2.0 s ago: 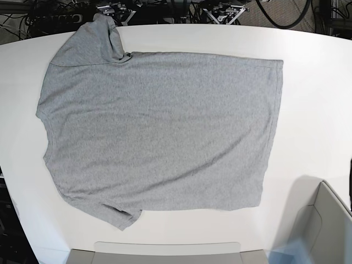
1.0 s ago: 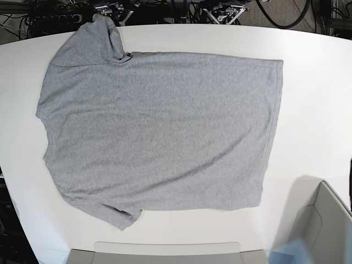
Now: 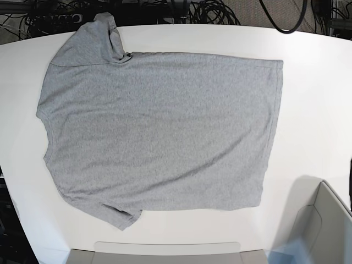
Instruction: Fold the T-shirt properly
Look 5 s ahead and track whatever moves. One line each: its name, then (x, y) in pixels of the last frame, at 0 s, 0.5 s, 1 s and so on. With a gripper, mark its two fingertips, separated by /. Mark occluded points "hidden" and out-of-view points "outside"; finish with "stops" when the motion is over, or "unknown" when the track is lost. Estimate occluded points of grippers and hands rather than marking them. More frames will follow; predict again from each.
robot's left gripper: outside outside outside outside outside outside (249, 0)/outside (263, 36)/(249, 37) (281, 50)/(274, 56) (275, 60)/(268, 66) (254, 61)/(249, 64)
robot's right gripper: outside outside (97, 7)/(91, 9) (61, 30)/(50, 29) (60, 44)/(49, 42) (73, 51)/(65, 48) (92, 47)/(85, 44) (92, 46)/(84, 43) (92, 46)/(84, 43) (89, 47)/(81, 44) (88, 46)/(82, 44)

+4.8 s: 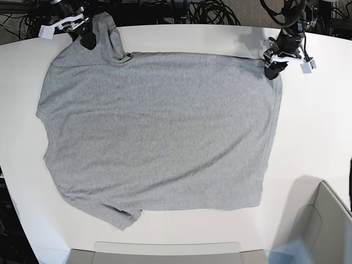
grey T-shirt: (152, 127) (152, 127) (158, 115) (158, 117) (159, 127) (160, 137) (159, 142) (158, 146) stops
robot's left gripper: (263, 58)/(256, 63) (256, 60)/(255, 61) (261, 40)/(260, 41) (258, 54)/(257, 54) (270, 72)/(269, 72) (270, 97)/(270, 97) (272, 113)/(271, 113) (266, 126)/(266, 127) (267, 133)/(266, 134) (273, 137)/(269, 143) (254, 115)/(253, 116)
robot's right gripper: (90, 47)/(82, 44) (82, 41)/(82, 41) (73, 40)/(73, 39) (62, 54)/(62, 54) (65, 77)/(65, 77) (69, 113)/(69, 113) (70, 130)/(69, 130) (66, 138)/(66, 138) (67, 150)/(67, 150) (59, 157)/(44, 156) (63, 125)/(62, 125)

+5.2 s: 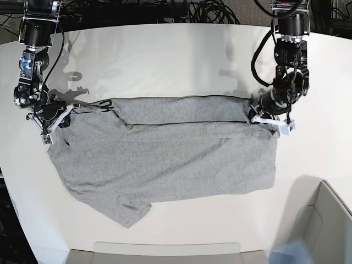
grey T-shirt: (157, 149) (155, 135) (153, 124) (152, 116) (152, 115) (151, 113) (153, 105) (153, 103) (153, 103) (154, 103) (145, 101)
robot's left gripper: (248, 114)/(247, 114) (251, 75)/(251, 76) (264, 38)/(264, 38) (266, 89)/(266, 89) (245, 107)/(244, 107) (244, 77)/(243, 77) (246, 89)/(245, 89) (242, 90)/(239, 91) (239, 90)/(236, 91) stops
robot's right gripper: (65, 123)/(64, 124) (59, 95)/(58, 95) (58, 76)/(57, 76) (44, 112)/(43, 112) (66, 133)/(65, 134) (66, 115)/(65, 115) (71, 153)/(58, 159) (85, 183)/(73, 186) (86, 167)/(74, 168) (93, 161)/(91, 161) (62, 139)/(62, 139)

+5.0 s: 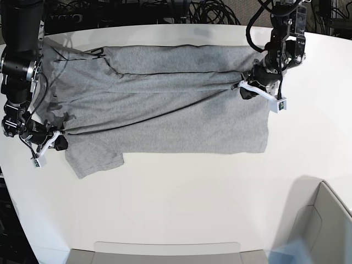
robot's left gripper: (239, 91)/(235, 91) (239, 98)/(235, 98) (238, 97)/(235, 97) (238, 97)/(235, 97) (237, 97)/(234, 98) (237, 96)/(233, 97) (237, 97)/(234, 98) (237, 103)/(234, 103) (246, 131)/(236, 134) (260, 154)/(248, 155) (245, 153)/(234, 151)
robot's right gripper: (62, 139)/(62, 139) (51, 141)/(44, 145) (64, 156)/(51, 160) (58, 157)/(45, 158) (55, 152)/(42, 152) (56, 150)/(43, 149) (75, 149)/(62, 150) (78, 148)/(65, 152) stops

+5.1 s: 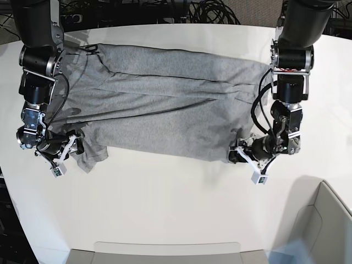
grey T-shirt: (140, 101) (140, 101) (142, 104) (142, 104) (141, 100) (141, 91) (138, 86) (137, 83) stops
robot's left gripper: (238, 154)/(227, 152) (231, 148)/(230, 148) (247, 160)/(246, 160) (246, 153)/(246, 152) (245, 137)/(244, 137) (258, 122)/(257, 122) (256, 106)/(256, 106) (255, 92)/(254, 92) (257, 80)/(251, 77) (254, 95)/(254, 95) (226, 101)/(226, 101)
robot's right gripper: (80, 147)/(67, 151) (79, 150)/(77, 151) (83, 172)/(82, 173) (67, 160)/(66, 160) (50, 150)/(49, 150) (27, 130)/(26, 130) (32, 112)/(31, 112) (19, 89)/(18, 89) (29, 79)/(23, 79) (14, 89)/(1, 87) (12, 94)/outside

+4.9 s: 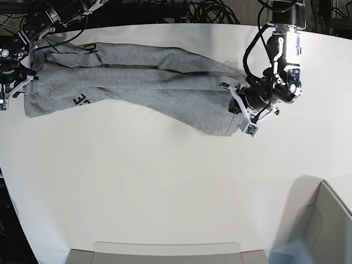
grey T-shirt: (138, 82) (139, 83) (161, 85) (162, 85) (162, 85) (162, 85) (161, 85) (174, 86) (183, 88) (170, 87) (159, 85)
robot's left gripper: (227, 102)/(227, 102) (239, 96)/(239, 96) (259, 92)/(259, 92) (280, 107)/(263, 101) (284, 97)/(269, 92) (278, 92)/(264, 86) (263, 88)/(255, 84) (278, 99)/(276, 98) (305, 116)/(303, 116) (248, 105)/(246, 104) (200, 96)/(198, 95)
robot's right gripper: (12, 93)/outside (14, 93)/(0, 91) (13, 96)/outside (13, 96)/outside (14, 96)/outside (17, 97)/(3, 95) (17, 97)/(3, 95) (17, 97)/(3, 95) (17, 96)/(3, 94) (21, 96)/(7, 94) (20, 96)/(6, 94)

